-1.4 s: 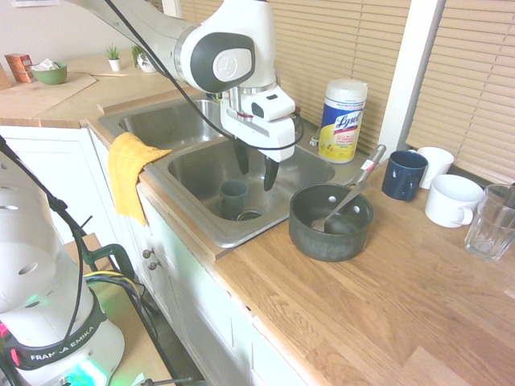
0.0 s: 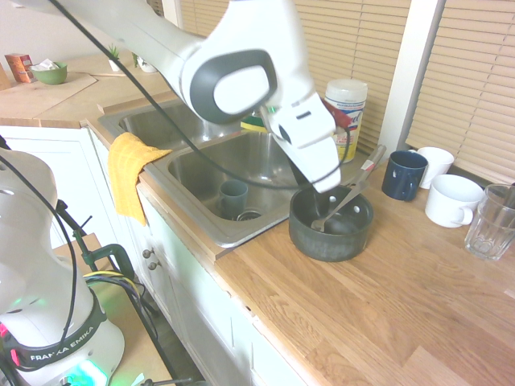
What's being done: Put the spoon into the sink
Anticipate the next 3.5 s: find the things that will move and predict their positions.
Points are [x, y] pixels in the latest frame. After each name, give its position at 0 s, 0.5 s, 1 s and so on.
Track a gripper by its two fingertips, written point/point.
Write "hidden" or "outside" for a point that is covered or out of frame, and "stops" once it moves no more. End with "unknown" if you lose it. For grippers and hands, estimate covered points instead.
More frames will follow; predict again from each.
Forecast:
metal spoon: [338, 207] [338, 207] [338, 207] [341, 208] [336, 201] [309, 170] [281, 139] [262, 119]
robot gripper: [306, 191]/[323, 216] [319, 209]/[338, 234] [322, 212]/[340, 235] [327, 215]/[337, 230] [324, 209]/[329, 216] [300, 177]/[305, 182] [277, 144]/[282, 149] [262, 122]/[266, 126]

